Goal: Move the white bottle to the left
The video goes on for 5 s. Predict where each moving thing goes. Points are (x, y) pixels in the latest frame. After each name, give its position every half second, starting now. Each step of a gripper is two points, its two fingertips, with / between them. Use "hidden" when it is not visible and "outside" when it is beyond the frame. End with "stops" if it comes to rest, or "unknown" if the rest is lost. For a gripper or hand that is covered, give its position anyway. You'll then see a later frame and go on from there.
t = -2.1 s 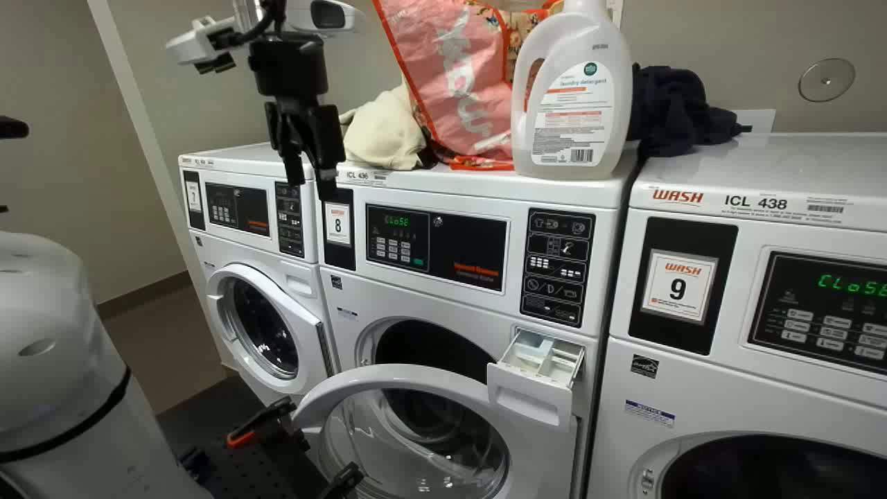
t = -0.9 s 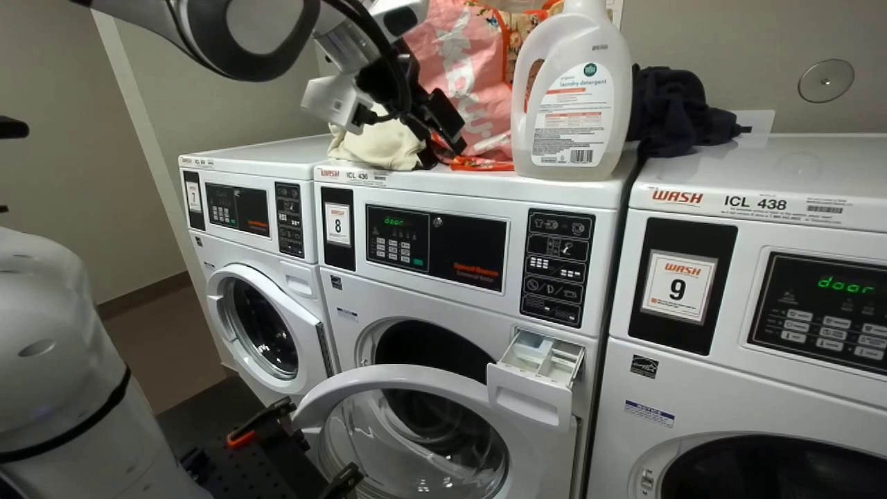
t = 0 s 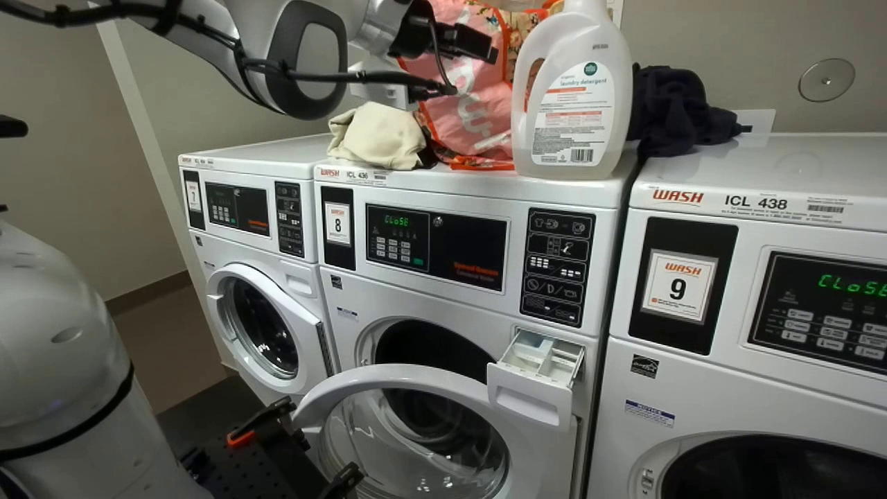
white detergent bottle: (572, 89) (572, 89) (572, 89) (573, 89) (574, 89) (576, 89) (576, 90) (531, 95) (463, 97) (401, 95) (372, 93)
gripper: (493, 55)/(454, 53) (501, 48)/(461, 47) (510, 96)/(473, 91) (518, 88)/(481, 83) (525, 94)/(490, 88) (532, 95)/(517, 92) (537, 91)/(526, 89) (501, 82)/(490, 79) (425, 79)/(415, 77) (368, 81)/(358, 79) (339, 85)/(328, 83)

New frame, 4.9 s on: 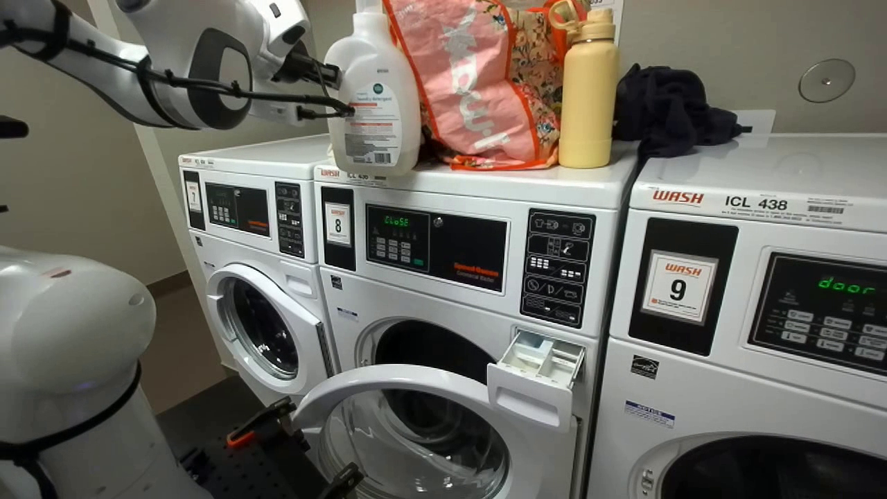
white detergent bottle: (373, 93) (364, 90) (371, 90) (379, 90) (386, 89) (380, 78) (390, 69) (395, 77) (397, 90) stops
gripper: (341, 85)/(330, 83) (332, 78)/(321, 76) (340, 76)/(330, 73) (365, 61)/(355, 57) (370, 63)/(361, 58) (358, 55)/(348, 50) (378, 40)/(368, 35) (380, 51)/(370, 47) (382, 69)/(373, 65) (385, 74)/(373, 70) (380, 74)/(352, 64)

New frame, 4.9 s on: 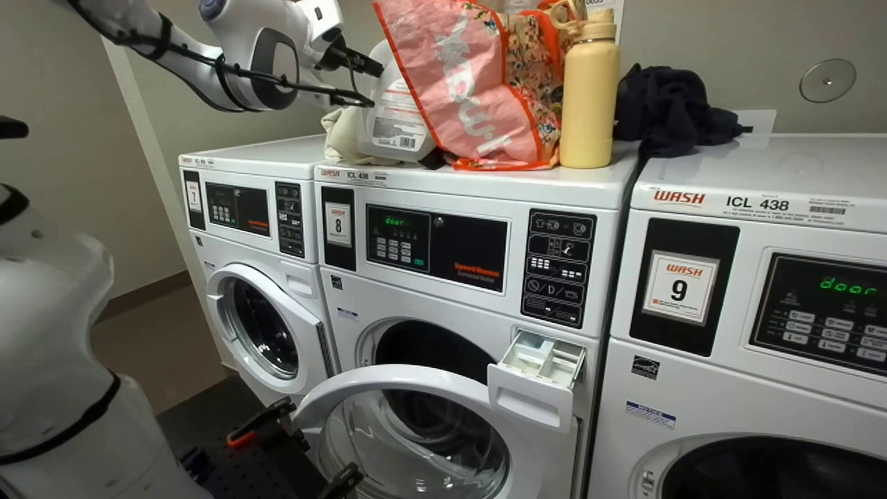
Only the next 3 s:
gripper: (382, 72)/(359, 65) (372, 82)/(344, 71) (367, 97)/(339, 86) (363, 107)/(337, 97) stops

